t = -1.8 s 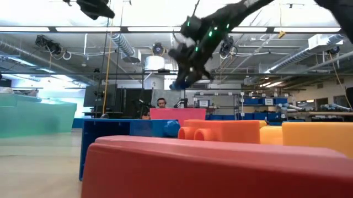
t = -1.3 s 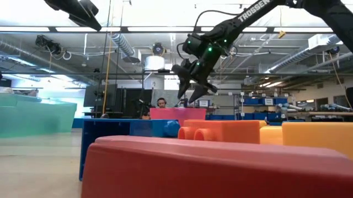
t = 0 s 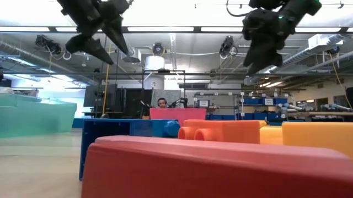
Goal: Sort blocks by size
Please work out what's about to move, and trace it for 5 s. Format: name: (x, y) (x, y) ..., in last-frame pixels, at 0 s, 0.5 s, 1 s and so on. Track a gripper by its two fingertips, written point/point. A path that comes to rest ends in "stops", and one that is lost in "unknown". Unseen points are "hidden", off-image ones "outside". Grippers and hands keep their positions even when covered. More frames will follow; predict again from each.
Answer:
small yellow block: hidden hidden hidden hidden hidden (116, 108) (156, 84) (168, 101) hidden hidden hidden
robot's left gripper: (114, 65)/(128, 55) (108, 87)/(125, 80) (96, 108)/(114, 105) (90, 124)/(108, 123) (96, 126)/(107, 125) (115, 105)/(123, 103) (159, 79)/(165, 76) (168, 103)/(174, 101) (166, 104)/(173, 102) (174, 74)/(180, 72) (167, 80)/(174, 77)
robot's right gripper: (246, 66)/(250, 74) (247, 63)/(250, 71) (240, 59)/(245, 68) (239, 60)/(245, 69) (239, 60)/(245, 69) (239, 61)/(245, 69) (238, 62)/(245, 70) (238, 62)/(246, 70) (238, 62)/(246, 70) (231, 57)/(238, 64) (227, 54)/(236, 60)

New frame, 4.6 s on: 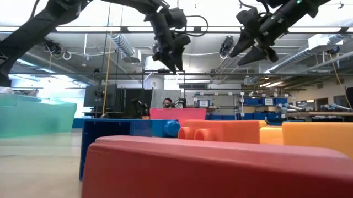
small yellow block: (260, 125) (260, 125) (260, 125) (260, 125) (260, 125) (224, 87) (191, 91) hidden hidden hidden hidden
robot's left gripper: (175, 73)/(181, 70) (165, 80)/(172, 77) (158, 62)/(164, 56) (142, 58)/(146, 51) (141, 59)/(145, 53) (141, 58)/(146, 51) (142, 56)/(147, 50) stops
robot's right gripper: (230, 57)/(238, 65) (228, 58)/(238, 64) (246, 94)/(258, 95) (250, 121)/(262, 120) (253, 128)/(260, 127) (219, 87)/(225, 89) (184, 93)/(189, 94) (183, 100)/(194, 103) (201, 72)/(209, 75) (237, 50)/(247, 54) (309, 63)/(325, 66)

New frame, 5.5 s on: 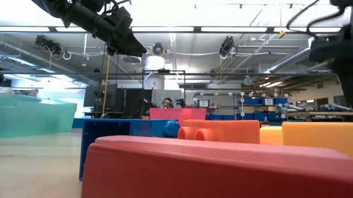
blue block: hidden hidden hidden (305, 50) (206, 24) (124, 21) (129, 14) (134, 7) hidden hidden hidden
robot's left gripper: (142, 55)/(146, 52) (143, 55)/(146, 52) (142, 51)/(146, 47) (137, 40)/(140, 36) outside (104, 10)/outside (109, 21)/(102, 11) (131, 13)/(129, 12) outside outside outside
robot's right gripper: outside outside outside (293, 50)/(302, 56) (187, 19)/(194, 27) (107, 20)/(116, 28) (117, 13)/(126, 22) (130, 3)/(138, 13) outside outside/(195, 4) outside/(180, 3)

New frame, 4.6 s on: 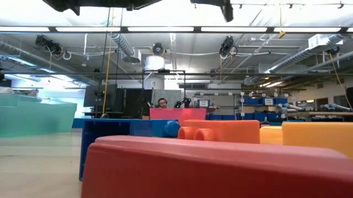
blue block: hidden hidden (184, 2) (185, 4) (164, 7) (100, 50) (45, 86) hidden hidden hidden hidden
robot's left gripper: outside outside (184, 2)/(185, 3) (188, 2)/(190, 2) (166, 9)/(169, 9) (84, 63)/(89, 58) (37, 98)/(44, 97) (27, 104)/(37, 104) (74, 77)/(80, 74) (120, 57)/(123, 49) (138, 41)/(138, 35)
robot's right gripper: outside outside/(180, 3) outside/(181, 5) outside/(181, 10) (186, 10)/(186, 27) (186, 17)/(187, 34) (185, 12)/(186, 31) (186, 11)/(186, 30) (184, 17)/(186, 33) (228, 39)/(235, 48) (308, 49)/(321, 53)

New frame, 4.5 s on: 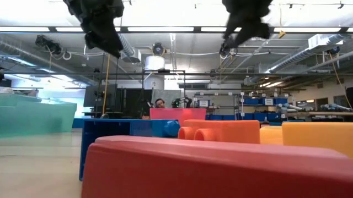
red block: hidden hidden hidden hidden hidden hidden (319, 78) (238, 44) (186, 4) stops
robot's left gripper: (120, 57)/(123, 49) (138, 41)/(138, 35) (139, 40)/(139, 34) (139, 40)/(139, 34) (139, 40)/(139, 34) (139, 40)/(139, 34) (141, 37)/(141, 31) (148, 32)/(149, 25) (164, 7)/(161, 2) outside (195, 3)/(194, 2)
robot's right gripper: (228, 39)/(235, 48) (308, 49)/(321, 53) outside outside outside outside outside (225, 45)/(232, 54) outside/(185, 11) stops

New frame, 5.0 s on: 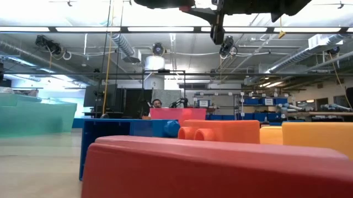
red block: (186, 2) (176, 6) (165, 10) (100, 40) (45, 70) (40, 117) (41, 127) (41, 127) (41, 127) hidden hidden
robot's left gripper: (195, 3)/(194, 2) (195, 3)/(194, 3) (187, 9)/(187, 8) (106, 51)/(110, 47) (40, 83)/(51, 83) (33, 88)/(48, 88) (83, 74)/(93, 66) (134, 46)/(127, 31) (188, 43)/(182, 17) (175, 76)/(116, 56) (159, 128)/(69, 142)
robot's right gripper: outside/(183, 9) outside/(183, 9) (183, 2)/(184, 24) (188, 22)/(190, 43) (189, 19)/(190, 40) (195, 29)/(196, 49) (254, 89)/(257, 97) (312, 87)/(309, 95) outside/(345, 95) outside/(352, 95) outside/(350, 94)

